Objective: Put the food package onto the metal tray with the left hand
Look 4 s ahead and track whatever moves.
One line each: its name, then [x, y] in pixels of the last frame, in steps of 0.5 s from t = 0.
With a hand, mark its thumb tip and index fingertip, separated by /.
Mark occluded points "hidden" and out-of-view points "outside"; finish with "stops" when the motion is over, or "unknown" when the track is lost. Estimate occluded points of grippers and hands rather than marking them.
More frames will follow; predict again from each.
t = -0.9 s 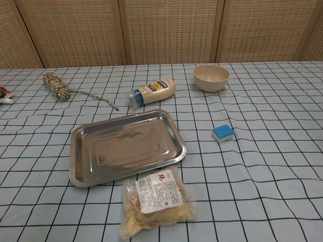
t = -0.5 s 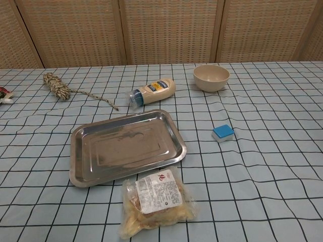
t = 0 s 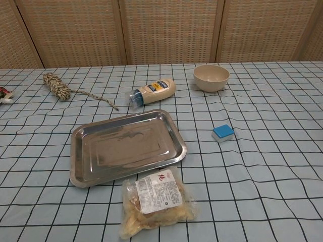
clear food package with white label: [156, 203] [156, 203] [156, 203] [156, 202] [153, 200] [130, 148] [115, 127] [113, 138] [113, 142]
left robot hand: outside [15, 147]/[77, 86] [79, 190]/[151, 147] [118, 205]/[183, 169] [127, 208]/[177, 181] [109, 160]/[152, 131] [96, 138]/[136, 108] [82, 128]/[124, 86] outside

